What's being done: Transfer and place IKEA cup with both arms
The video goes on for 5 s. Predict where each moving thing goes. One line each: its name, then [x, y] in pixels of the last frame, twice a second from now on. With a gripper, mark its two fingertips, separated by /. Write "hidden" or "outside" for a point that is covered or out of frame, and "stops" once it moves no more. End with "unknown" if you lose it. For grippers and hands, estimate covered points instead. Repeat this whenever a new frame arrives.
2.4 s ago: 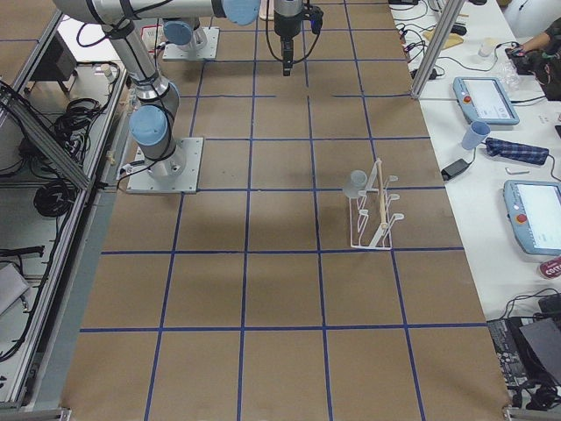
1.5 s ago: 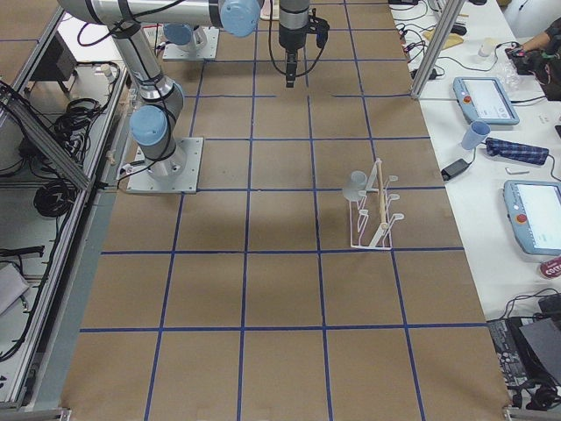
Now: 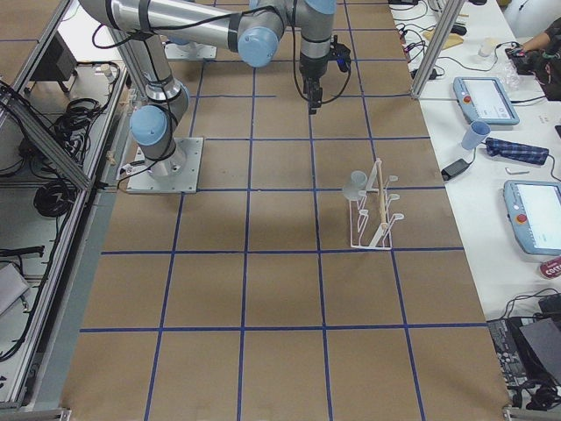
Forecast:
pale grey cup: [355, 184] [355, 184] [355, 184] [355, 184] [355, 184] [355, 184] [356, 184] [356, 183] [355, 181] [350, 170] [342, 144]
robot's right gripper: [307, 95]/[313, 114] [330, 129]/[341, 149] [344, 153]/[357, 173] [349, 164]/[362, 184] [349, 168]/[362, 188] [348, 170]/[361, 190] [348, 173]/[359, 190] [351, 175]/[360, 189] [350, 173]/[360, 188] [346, 164]/[357, 178] [336, 137]/[347, 152]

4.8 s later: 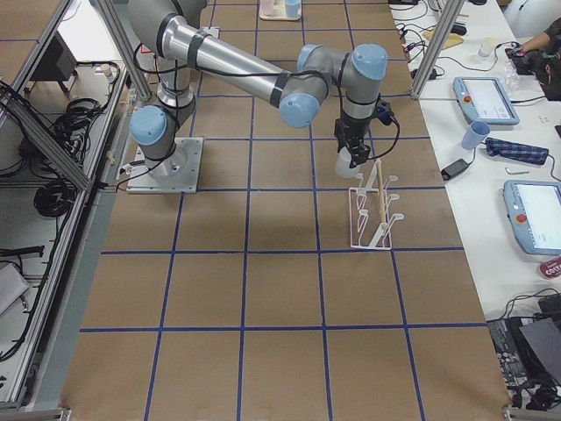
pale grey cup: [347, 162] [336, 122] hidden hidden hidden hidden hidden hidden hidden hidden hidden
robot's left gripper: outside outside outside outside outside outside outside stops
robot's right gripper: [342, 153]/[352, 168] [331, 112]/[341, 128] [321, 57]/[327, 77] [318, 15]/[317, 37] [318, 0]/[315, 21] outside/[311, 18] [311, 2]/[305, 21] [307, 2]/[301, 21] [304, 0]/[298, 18] outside/[294, 15] outside/[293, 15]

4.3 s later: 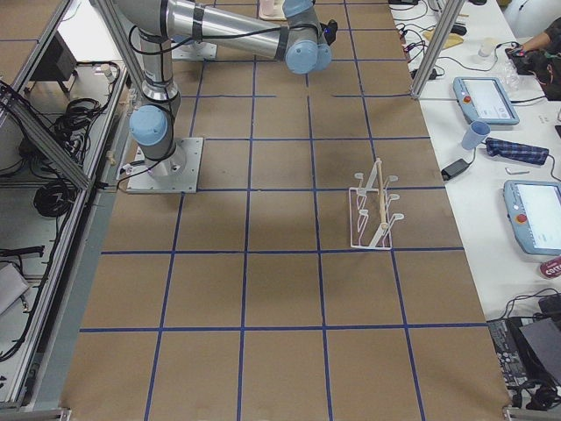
robot's left gripper: [300, 0]/outside [300, 0]/outside [300, 0]/outside outside outside outside outside outside outside [306, 4]/[306, 3] [311, 4]/[311, 4]
robot's right gripper: outside/[295, 16] outside/[293, 15] outside/[293, 14] outside/[293, 13] outside/[293, 13] outside/[293, 13] outside/[293, 13] outside/[292, 17] [309, 2]/[298, 27] [308, 18]/[297, 45] [307, 37]/[298, 65]

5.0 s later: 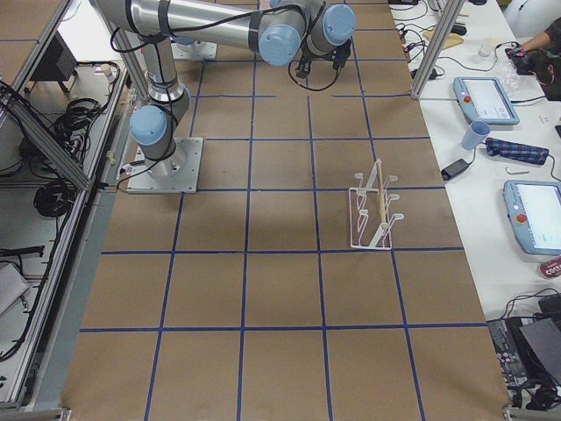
robot's left gripper: [310, 4]/[311, 4] outside outside outside outside outside outside outside outside outside outside
robot's right gripper: [306, 40]/[298, 67] [301, 60]/[295, 81] [296, 64]/[293, 81] [296, 62]/[293, 80] [295, 61]/[293, 79] [295, 61]/[293, 78] [295, 61]/[292, 79] [295, 60]/[293, 78] [294, 57]/[291, 75] stops

